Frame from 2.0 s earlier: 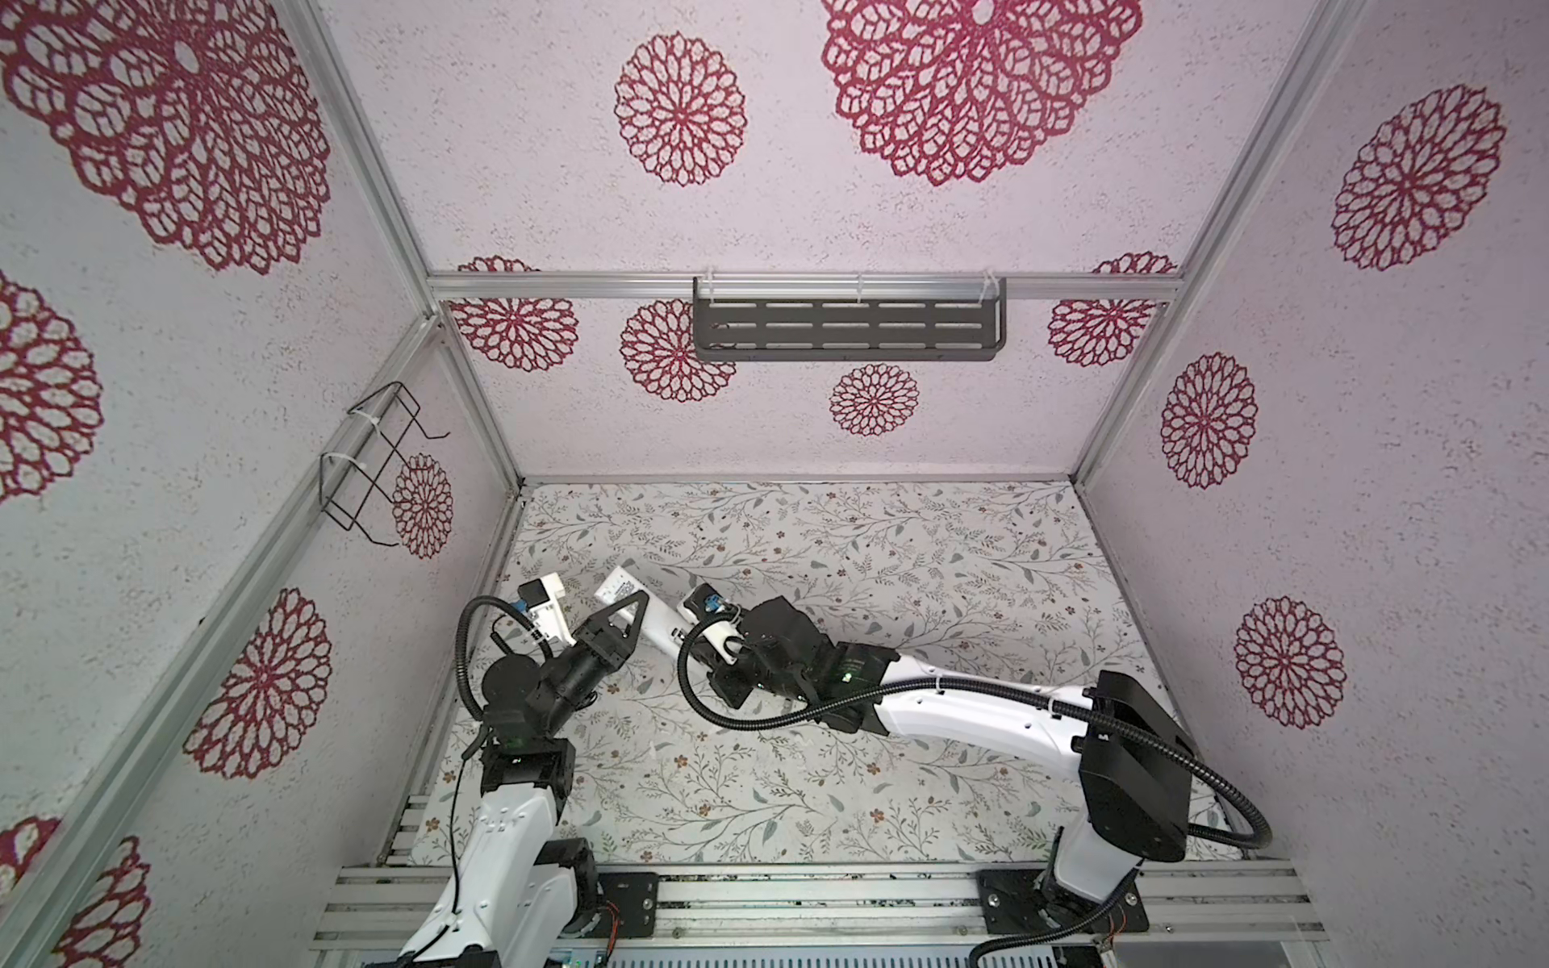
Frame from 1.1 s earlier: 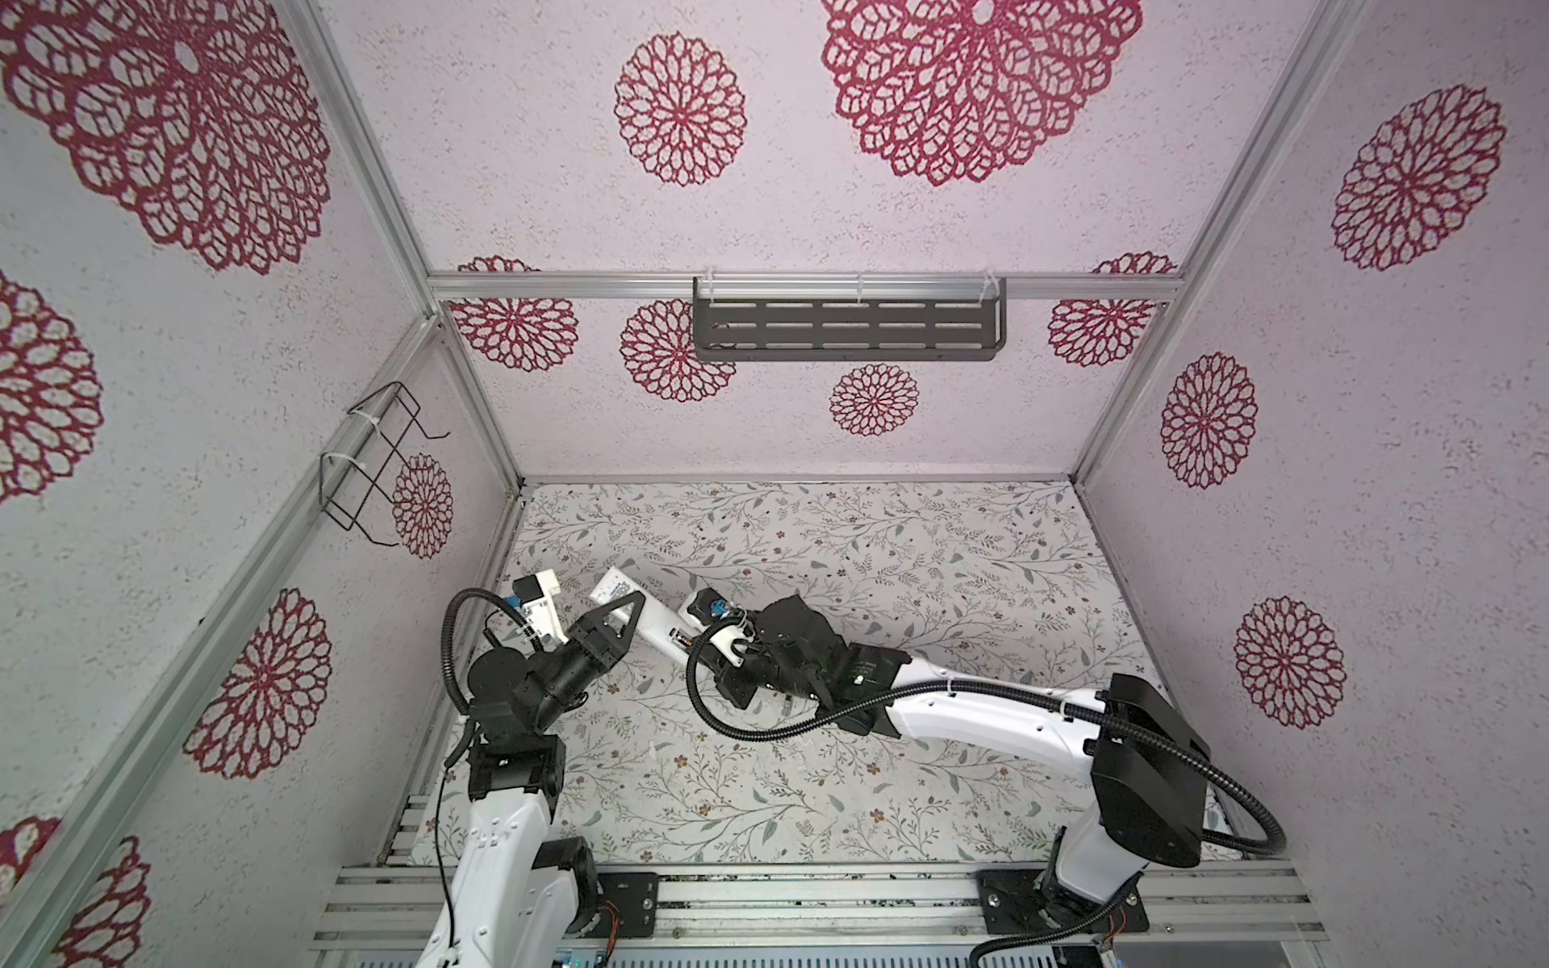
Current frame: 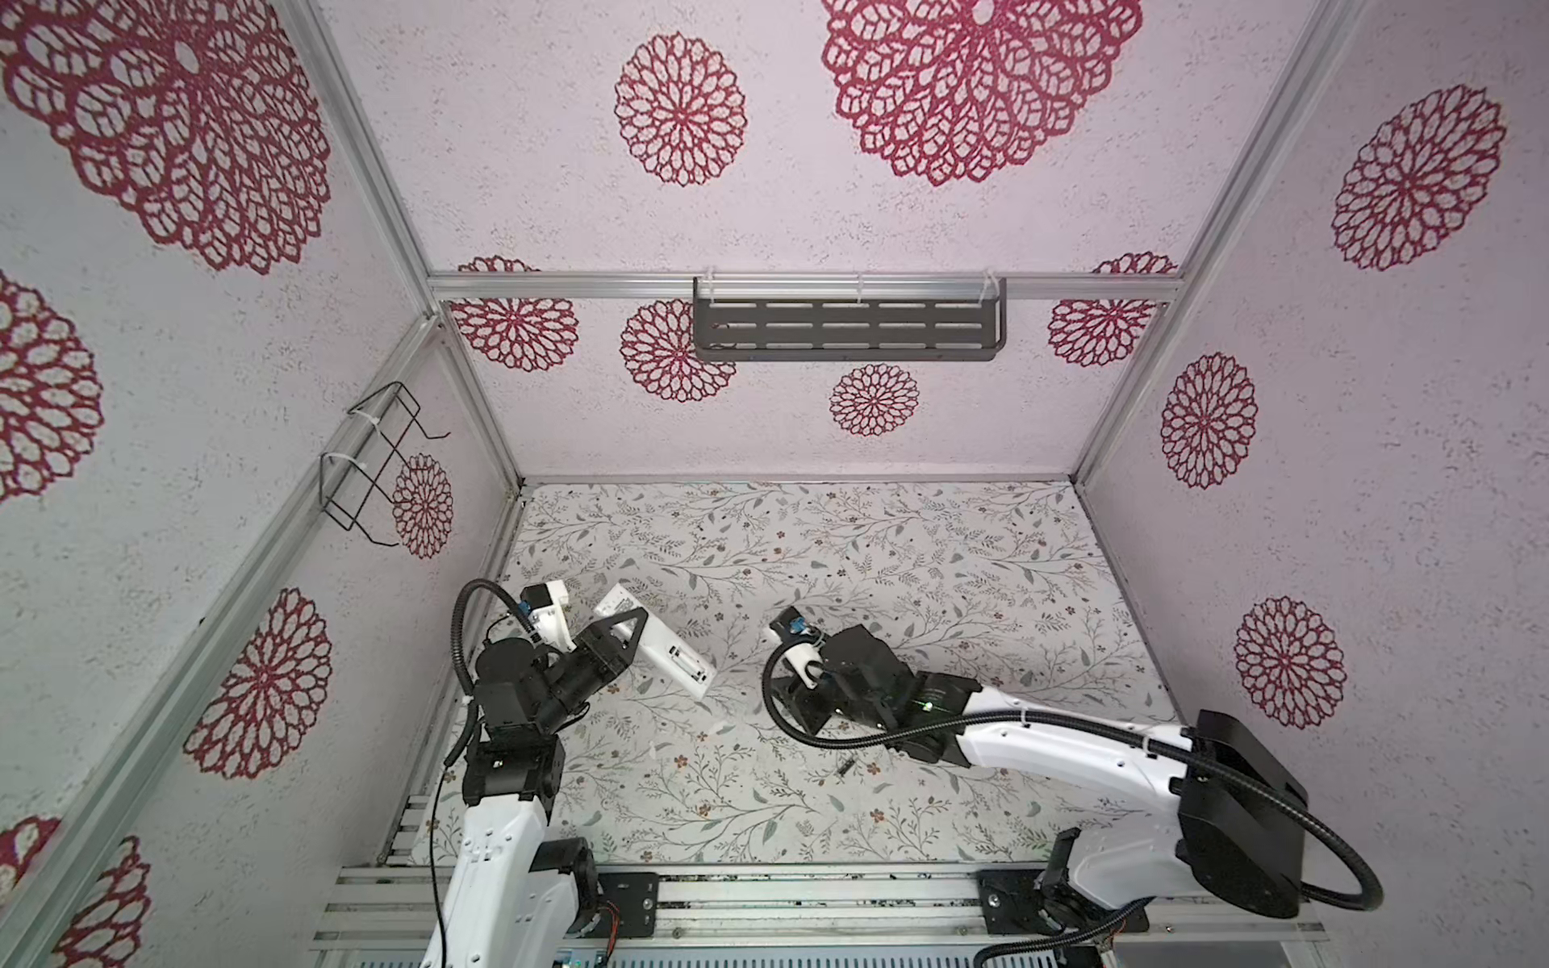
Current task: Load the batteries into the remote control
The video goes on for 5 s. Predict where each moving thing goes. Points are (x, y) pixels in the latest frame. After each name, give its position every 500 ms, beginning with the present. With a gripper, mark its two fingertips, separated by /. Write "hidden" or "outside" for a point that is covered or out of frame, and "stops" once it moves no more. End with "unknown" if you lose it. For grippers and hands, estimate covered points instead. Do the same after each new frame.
white remote control: (656, 641) (652, 643) (651, 644) (651, 644) (651, 644) (651, 644) (651, 644) (650, 643) (647, 642) (642, 644) (609, 650)
robot's left gripper: (639, 617)/(645, 613) (632, 620)/(638, 615) (632, 621)/(639, 617) (633, 621)/(639, 617) (632, 621)/(638, 617) (632, 620)/(638, 616) (632, 620)/(637, 616) (631, 619)/(637, 615) (631, 618)/(637, 614) (622, 623)/(628, 618) (603, 628)/(610, 622)
robot's right gripper: (764, 685)/(784, 664) (858, 749)/(899, 733) (878, 795)/(927, 771) (864, 800)/(906, 768) (847, 789)/(874, 753) (848, 775)/(860, 757) (839, 766)/(861, 736) (819, 723)/(833, 695) (796, 702)/(808, 675) (778, 697)/(788, 664) (756, 687)/(758, 655)

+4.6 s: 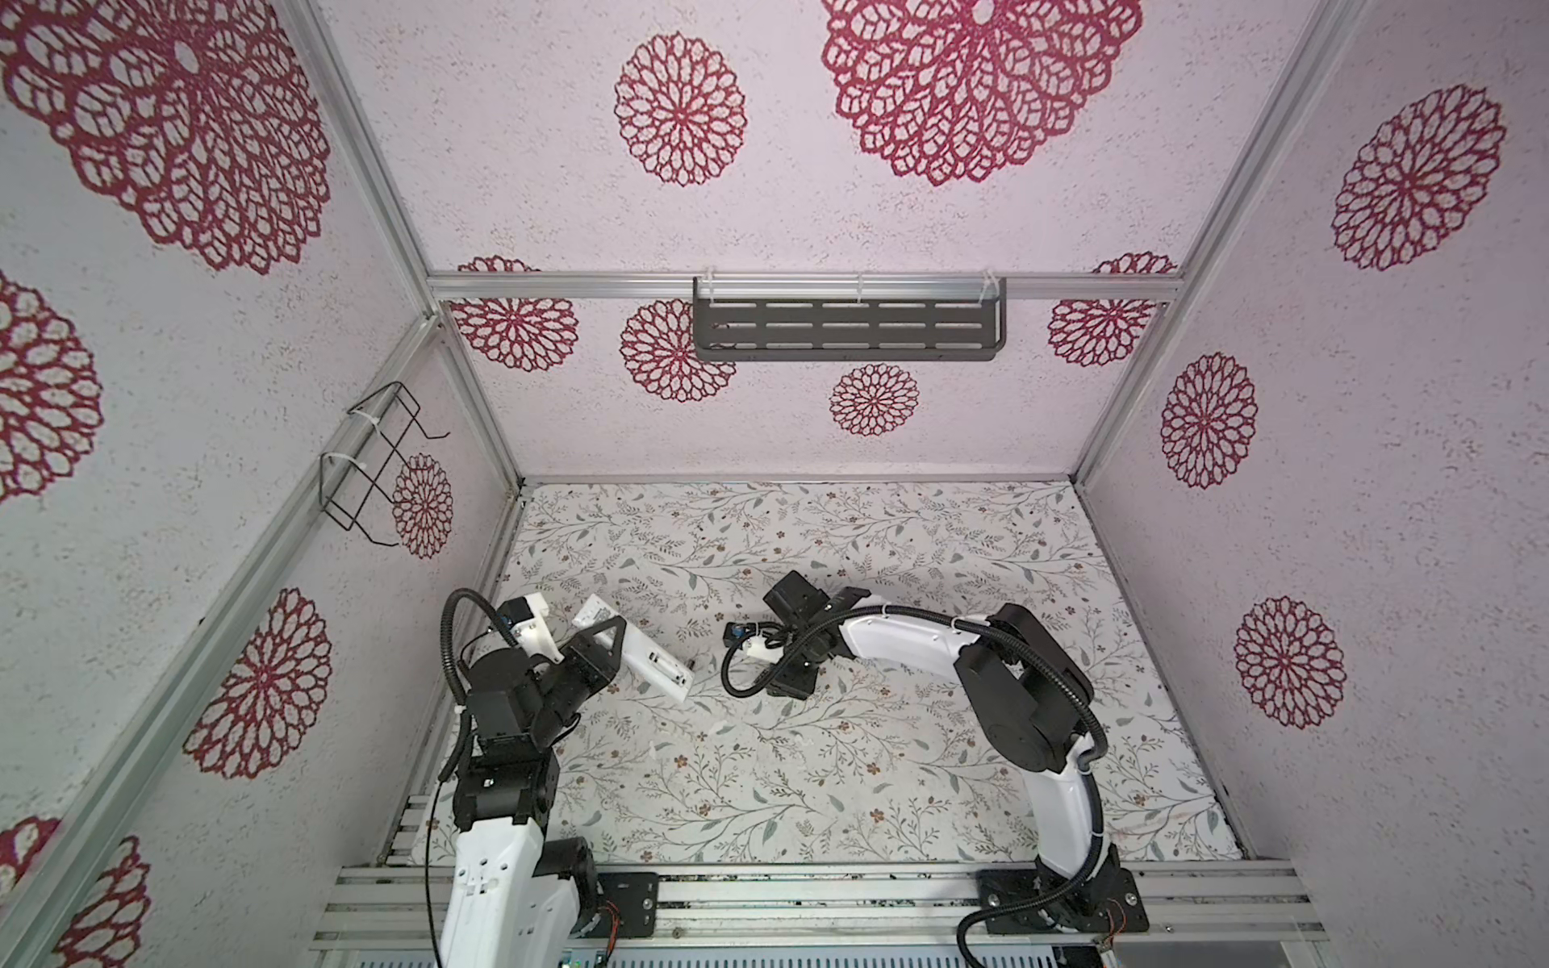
white remote control: (634, 646) (599, 652) (568, 648) (553, 627) (554, 617) hidden hidden (552, 607) (565, 610) (589, 619) (600, 623)
small black battery: (666, 670) hidden hidden hidden hidden hidden hidden hidden (605, 641) (617, 648) (627, 652)
robot's left gripper: (615, 626)/(622, 620) (589, 631)/(598, 623) (532, 631)/(542, 622) (519, 588)/(531, 580) (533, 565)/(544, 559) (553, 560)/(565, 556) (531, 560)/(543, 554) (529, 575)/(542, 568) (547, 588)/(559, 582) (578, 595)/(589, 590) (580, 598)/(592, 592)
robot's right gripper: (772, 693)/(779, 661) (751, 682)/(752, 650) (732, 671)/(731, 649) (741, 683)/(742, 662) (764, 705)/(768, 685) (764, 707)/(770, 685) (753, 722)/(760, 695) (738, 712)/(744, 693) (739, 708)/(744, 695) (755, 716)/(757, 707) (746, 729)/(752, 708)

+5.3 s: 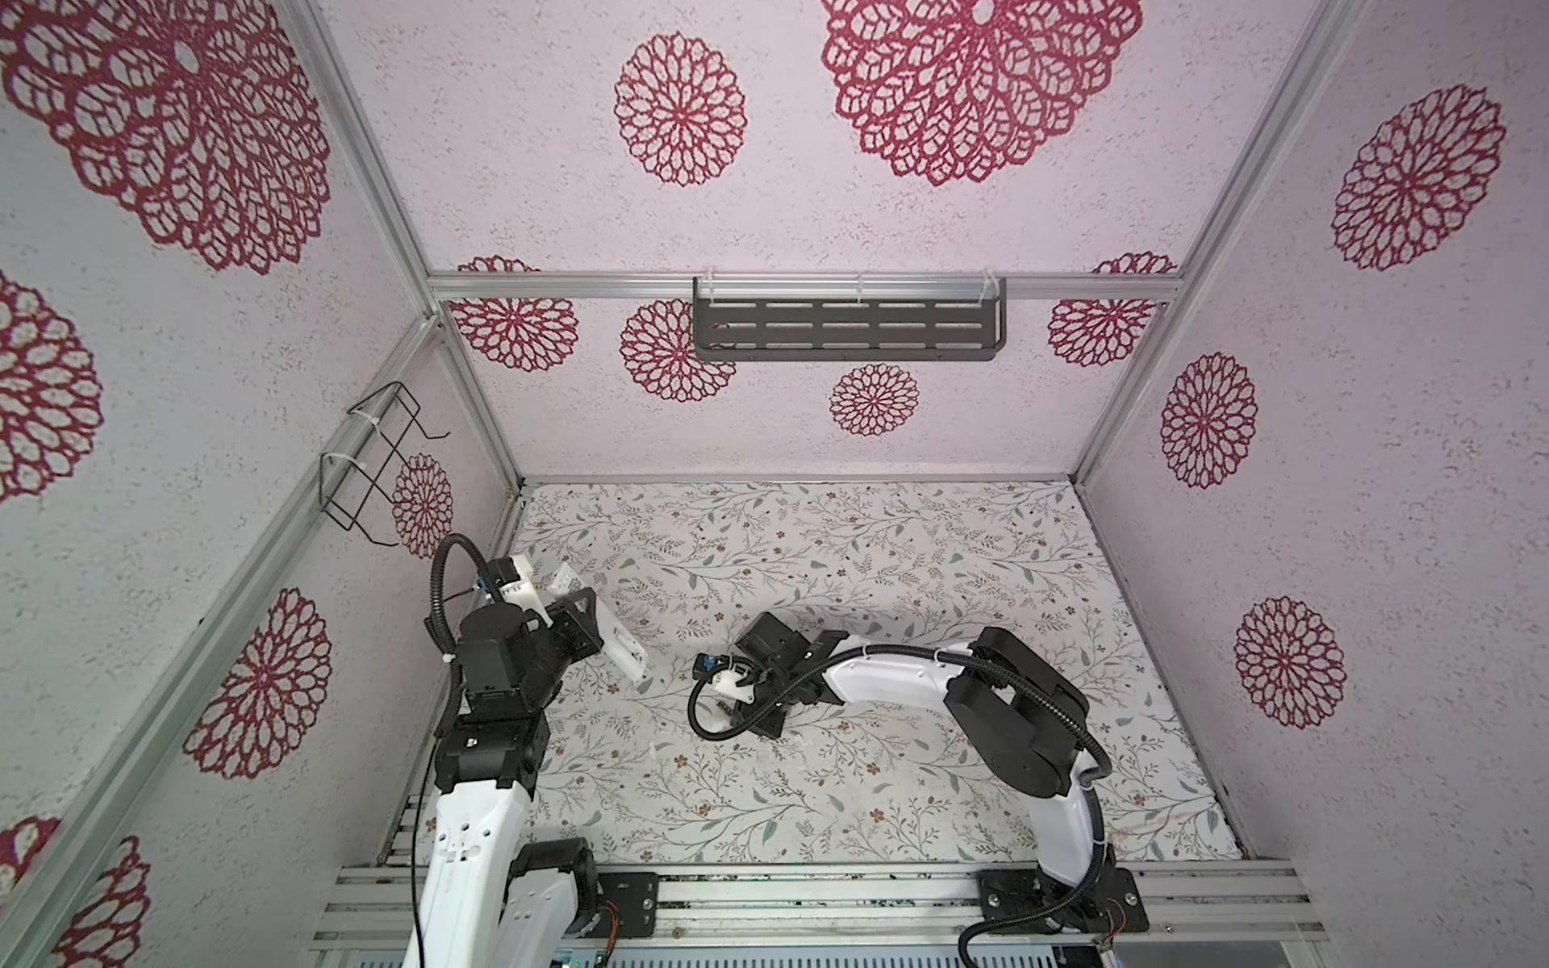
white remote control: (600, 622) (610, 631) (626, 637) (642, 642) (656, 646) (656, 646) (656, 646) (656, 646) (661, 645) (679, 652) (690, 644)
small black battery: (627, 651) (638, 658) (652, 664) (667, 669) (680, 673) (681, 673) (682, 673) (683, 672) (687, 671) (703, 679) (716, 671)
robot's left gripper: (580, 597)/(592, 592) (588, 603)/(598, 598) (618, 611)/(628, 606) (641, 623)/(649, 619) (641, 622)/(649, 618) (641, 623)/(650, 618) (641, 622)/(650, 618) (643, 622)/(651, 617) (644, 621)/(652, 617) (667, 624)/(675, 620) (679, 619)/(686, 617)
robot's right gripper: (735, 724)/(739, 711) (737, 715)/(739, 709) (768, 725)/(770, 720) (771, 709)/(782, 691) (800, 692)/(815, 676) (804, 691)/(814, 682) (802, 676)/(812, 668) (805, 678)/(812, 672) (807, 681)/(812, 677) (808, 702)/(812, 698) (775, 682)/(779, 678)

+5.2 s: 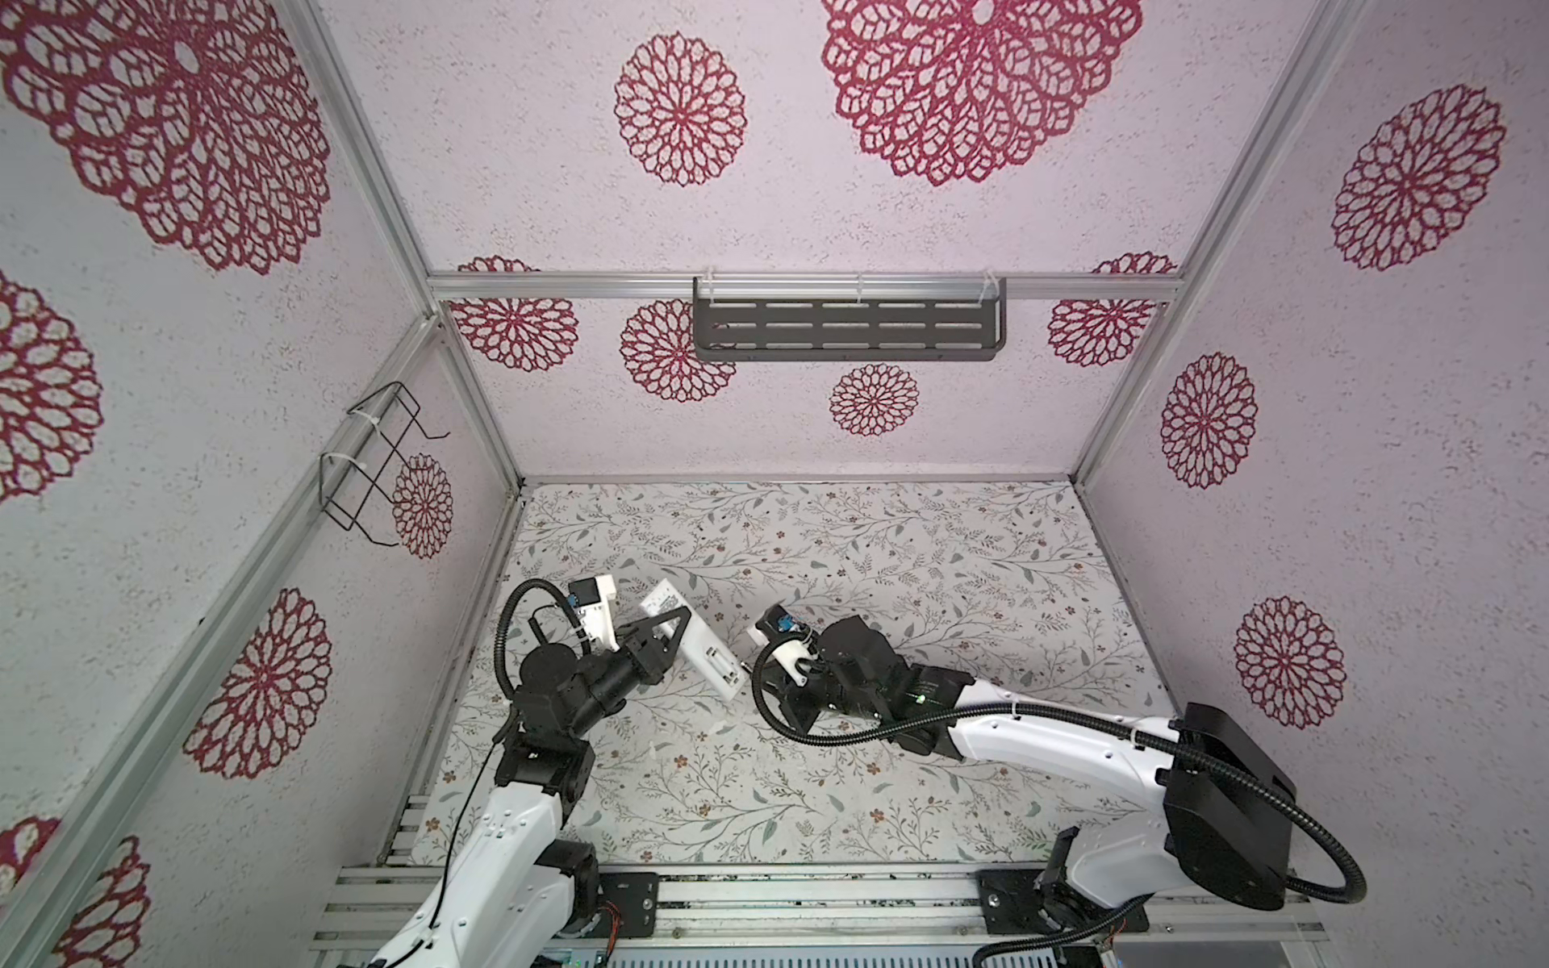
white remote control: (695, 639) (694, 636) (693, 635) (692, 634) (687, 629) (672, 619) stops
small black battery: (721, 665) (721, 662) (719, 659) (719, 658) (714, 653) (702, 640) stops
robot's left gripper: (682, 613)/(688, 612) (684, 609)/(690, 609) (683, 611)/(689, 610) (680, 610)/(686, 609) (674, 609)/(680, 607) (662, 602)/(665, 599) (651, 598)/(654, 595) stops
robot's right gripper: (753, 678)/(756, 674) (734, 667)/(737, 663) (727, 668)/(730, 664) (730, 668)/(733, 663) (722, 660)/(725, 656) (711, 651)/(713, 647) (704, 644)/(707, 640) (703, 650)/(706, 645) stops

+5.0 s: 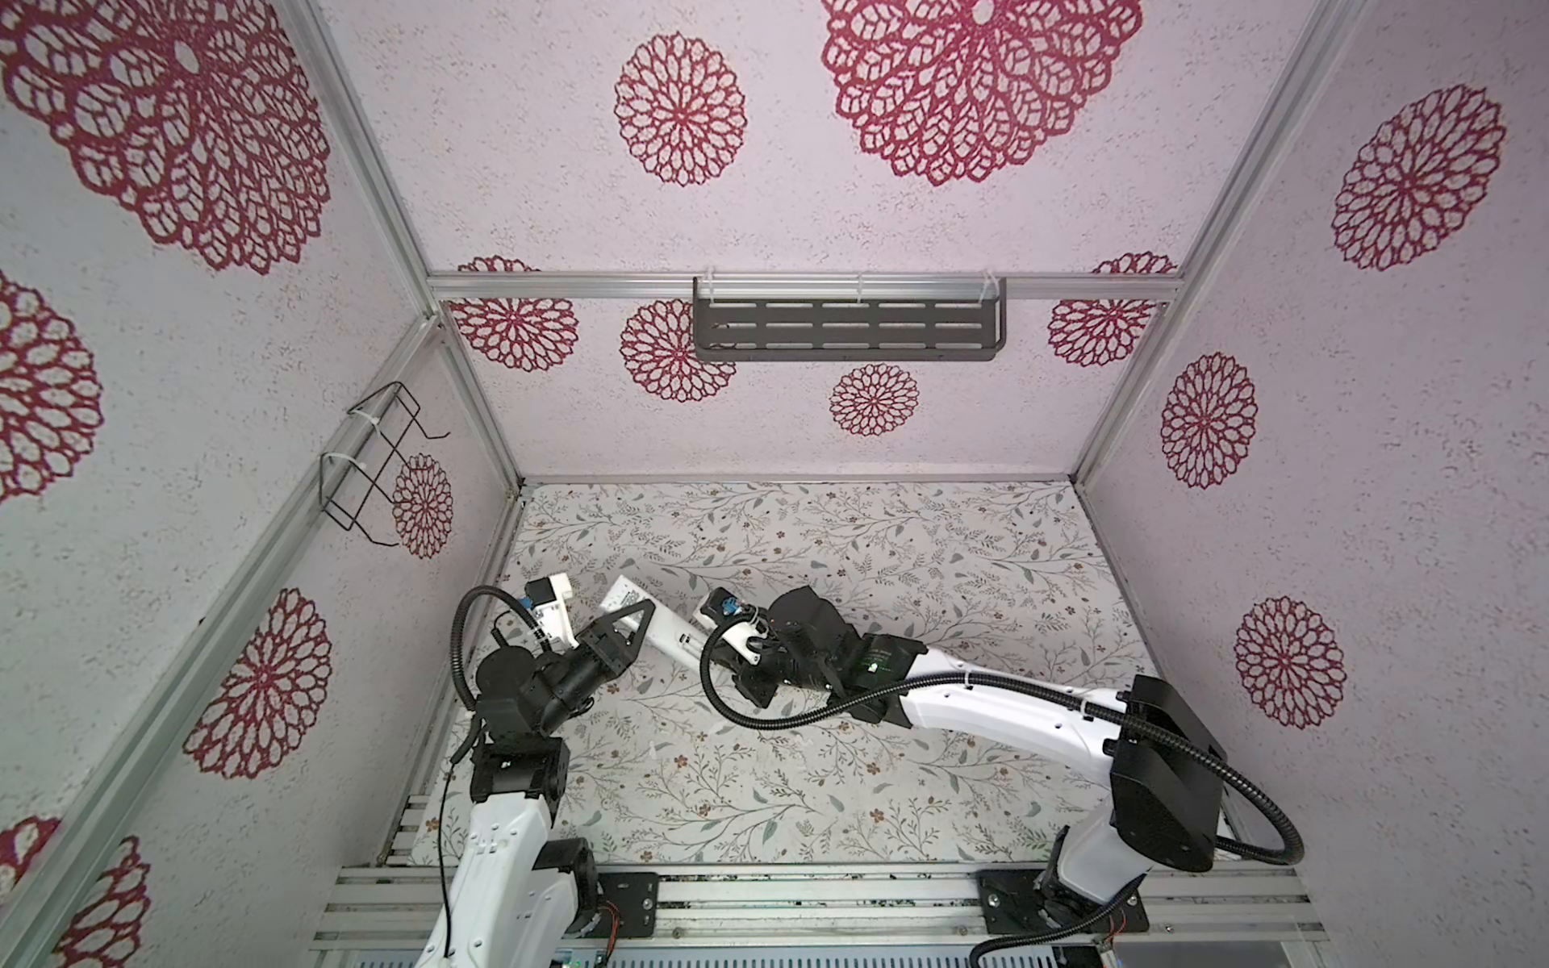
white remote control: (661, 622) (654, 615) (649, 610) (645, 615) (642, 615) (635, 608) (627, 599) (632, 607) stops
small black battery: (692, 644) (685, 634) (682, 627) (679, 632) (676, 632) (671, 623) (665, 612) (671, 620) stops
robot's left gripper: (648, 607)/(653, 604) (643, 599)/(646, 596) (637, 595)/(639, 591) (631, 600)/(634, 596) (628, 602)/(632, 598) (622, 596)/(625, 591) (611, 582)/(613, 577) (618, 592)/(621, 587) (626, 603)/(630, 598) (621, 592)/(623, 588) (617, 591)/(618, 587)
robot's right gripper: (713, 653)/(716, 647) (704, 640)/(707, 634) (690, 626)/(693, 621) (689, 634)/(692, 628) (687, 638)/(690, 633) (680, 628)/(682, 624) (670, 611)/(672, 607) (676, 630)/(681, 620) (704, 656)/(713, 636) (708, 677)/(716, 656) (730, 631)/(747, 610)

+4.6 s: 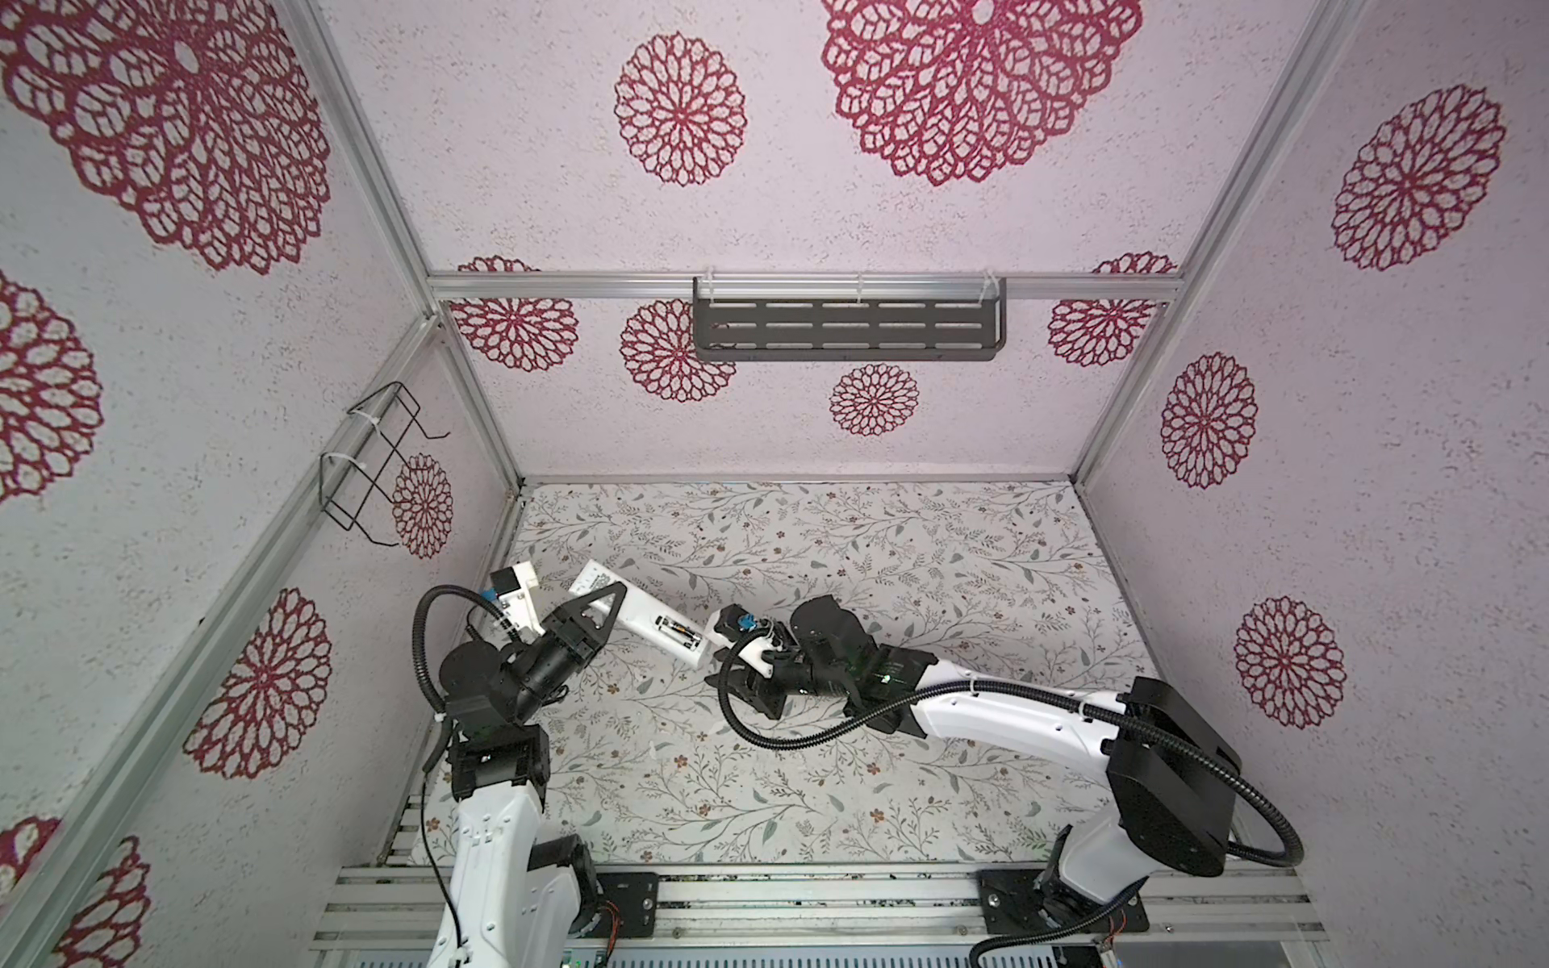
robot's right gripper: (708, 679)/(717, 656) (729, 623)/(745, 606) (713, 622)/(724, 619) (702, 629)/(712, 628) (692, 645)/(702, 645) (689, 648)/(698, 649) (685, 646)/(693, 648) (682, 645)/(689, 647) stops

